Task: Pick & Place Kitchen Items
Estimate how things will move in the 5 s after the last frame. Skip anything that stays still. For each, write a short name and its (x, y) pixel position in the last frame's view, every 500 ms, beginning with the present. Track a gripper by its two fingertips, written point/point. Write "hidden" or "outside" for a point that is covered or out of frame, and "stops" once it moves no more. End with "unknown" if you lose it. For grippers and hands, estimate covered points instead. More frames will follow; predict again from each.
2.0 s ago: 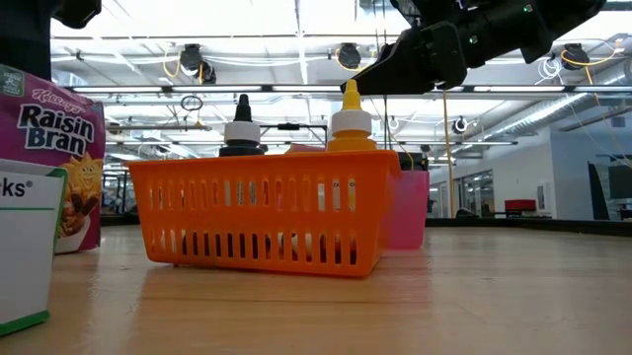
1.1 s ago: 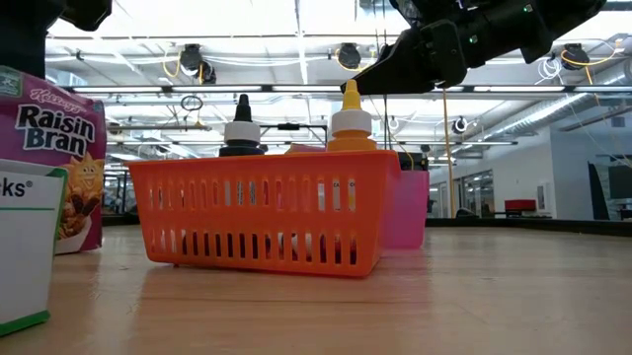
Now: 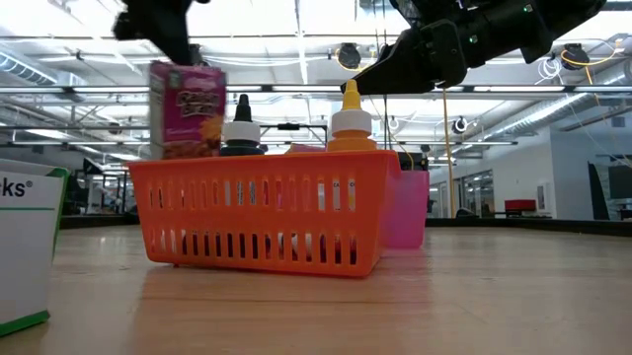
purple Raisin Bran cereal box: (187, 116) (251, 108) (280, 126) (292, 154) (298, 173) (302, 193) stops
robot's left gripper: (193, 71)/(193, 71) (249, 69)/(249, 69) (276, 93)/(276, 93) (295, 105)/(295, 105) (297, 135)/(297, 135) (297, 136)/(297, 135) (293, 134)/(294, 133) (249, 80)/(249, 74) outside outside outside
robot's right gripper: (346, 91)/(343, 91) (346, 91)/(343, 91) (346, 92)/(343, 92) (347, 92)/(344, 92) (348, 97)/(345, 96) (348, 97)/(345, 97) (349, 98)/(346, 97) (350, 100)/(346, 99) (348, 97)/(345, 96) (349, 98)/(346, 98) (356, 112)/(352, 111)

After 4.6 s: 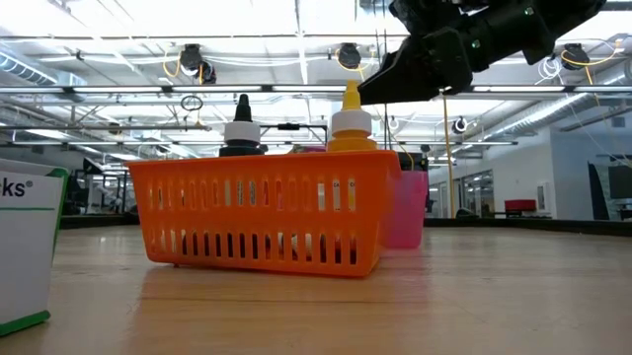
green Apple Jacks cereal box: (14, 247) (14, 247) (14, 247) (14, 247) (14, 247) (14, 247) (7, 249) (3, 236) (2, 209) (50, 133) (109, 44)
robot's right gripper: (350, 101)/(347, 100) (357, 113)/(353, 112) (356, 111)/(352, 111) (356, 111)/(352, 111) (356, 111)/(352, 111) (356, 112)/(352, 111) (358, 114)/(353, 114) (357, 114)/(353, 113) (357, 114)/(353, 113) (357, 114)/(353, 113) (353, 105)/(350, 107)

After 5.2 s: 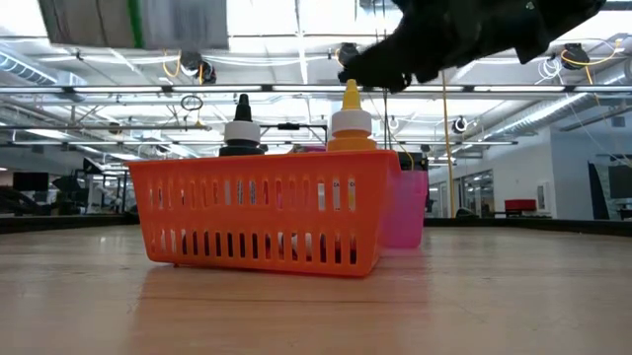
green Apple Jacks cereal box: (133, 8) (206, 59) (278, 55) (278, 59) (277, 60) (279, 60) (286, 58) (305, 67) (312, 81) (319, 96) (360, 113)
robot's left gripper: (97, 10)/(97, 10) (185, 57)/(185, 57) (272, 26)/(272, 26) (291, 23)/(291, 23) (299, 15)/(300, 15) (301, 14)/(301, 14) (300, 10)/(300, 10) (320, 13)/(320, 13) (311, 15)/(311, 15) outside (254, 32)/(254, 32)
robot's right gripper: (346, 75)/(342, 83) (334, 24)/(331, 43) (312, 35)/(312, 52) (312, 49)/(313, 66) (314, 37)/(312, 59) (314, 37)/(312, 71) (313, 45)/(313, 78) (309, 39)/(307, 69) (311, 53)/(310, 59) (317, 75)/(316, 79) (362, 82)/(362, 85)

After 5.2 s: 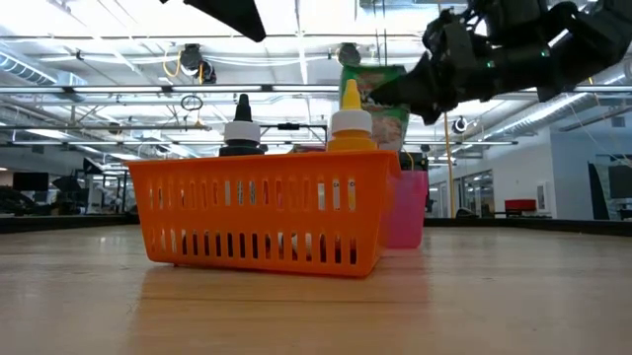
green Apple Jacks cereal box: (373, 120) (381, 146) (379, 154) (373, 173) (371, 193) stops
robot's left gripper: (264, 37)/(265, 37) (276, 33)/(277, 32) (282, 28)/(282, 28) stops
robot's right gripper: (371, 94)/(371, 97) (381, 121)/(381, 123) (383, 130)/(384, 132) (373, 148)/(375, 150) (372, 147)/(376, 150) (372, 146)/(376, 149) (379, 117)/(378, 124) (433, 61)/(412, 82) (541, 33)/(480, 71) outside/(570, 90) outside/(625, 126)

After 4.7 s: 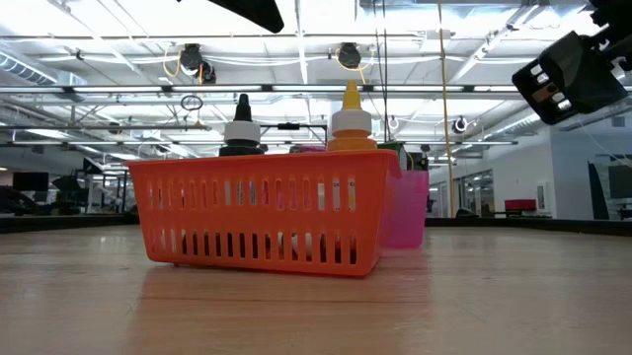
red Froot Loops cereal box: hidden hidden hidden hidden hidden (618, 204) (567, 157) (504, 99) (449, 53) (423, 55) (393, 46)
robot's left gripper: (282, 28)/(283, 28) (282, 28)/(283, 28) (273, 50)/(274, 50) (287, 40)/(287, 39) (287, 40)/(287, 40) (288, 39)/(289, 39) (311, 20)/(312, 20) (363, 18)/(365, 15) (385, 18)/outside (381, 29)/outside (374, 38)/outside
robot's right gripper: outside/(579, 94) outside outside outside outside outside (579, 113)/(579, 113) (511, 36)/(511, 36) (483, 20)/(483, 20) (458, 28)/(458, 28) (429, 25)/(429, 25)

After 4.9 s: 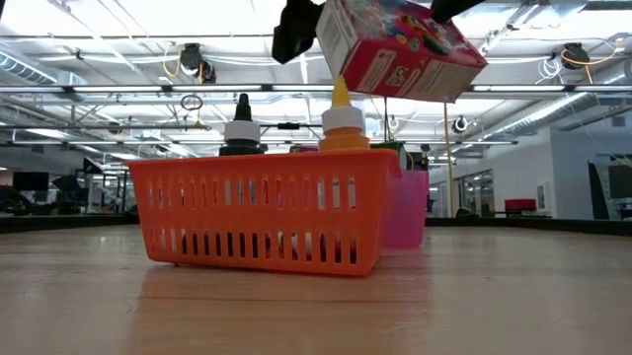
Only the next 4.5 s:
red Froot Loops cereal box: (398, 47) (373, 41) (368, 40) (363, 39) (358, 31) (353, 6) (346, 1) hidden hidden hidden
robot's left gripper: (375, 37)/outside (367, 46)/outside (371, 35)/(379, 13) (367, 40)/(375, 24) (358, 38)/(366, 27) outside outside outside stops
robot's right gripper: (435, 23)/(435, 23) (410, 23)/(410, 23) (406, 5)/(406, 5) outside outside (470, 2)/(453, 12) outside outside outside outside

